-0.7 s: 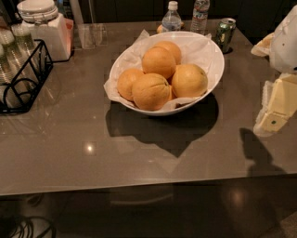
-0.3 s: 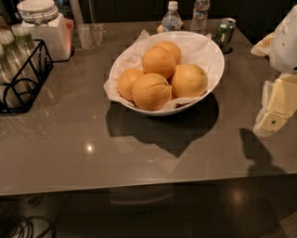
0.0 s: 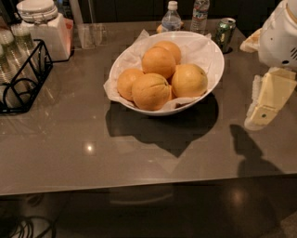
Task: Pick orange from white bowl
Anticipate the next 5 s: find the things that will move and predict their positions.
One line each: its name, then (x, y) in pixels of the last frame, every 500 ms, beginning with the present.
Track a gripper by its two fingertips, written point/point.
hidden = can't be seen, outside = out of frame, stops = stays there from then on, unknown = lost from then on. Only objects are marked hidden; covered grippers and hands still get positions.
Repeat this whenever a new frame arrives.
white robot gripper with cream fingers: (252, 126)/(243, 47) (234, 119)/(225, 47) (222, 110)/(215, 48) (212, 101)/(209, 50) (206, 99)/(206, 50) (203, 100)/(205, 48) (198, 98)/(202, 49) (192, 96)/(197, 50) (186, 93)/(193, 51) (187, 96)/(192, 60) (188, 99)/(191, 65)

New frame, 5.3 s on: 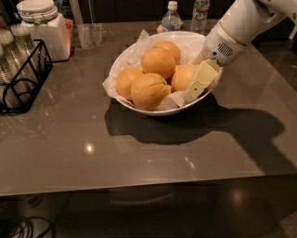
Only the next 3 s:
yellowish orange: (188, 81) (188, 81) (188, 81) (187, 79) (185, 76) (188, 77) (195, 77)
white robot gripper with cream fingers: (188, 99)/(191, 66) (187, 101)/(192, 67) (187, 100)/(191, 67) (185, 97)/(189, 63) (183, 94)/(187, 58) (185, 95)/(189, 58) (193, 96)/(196, 58)

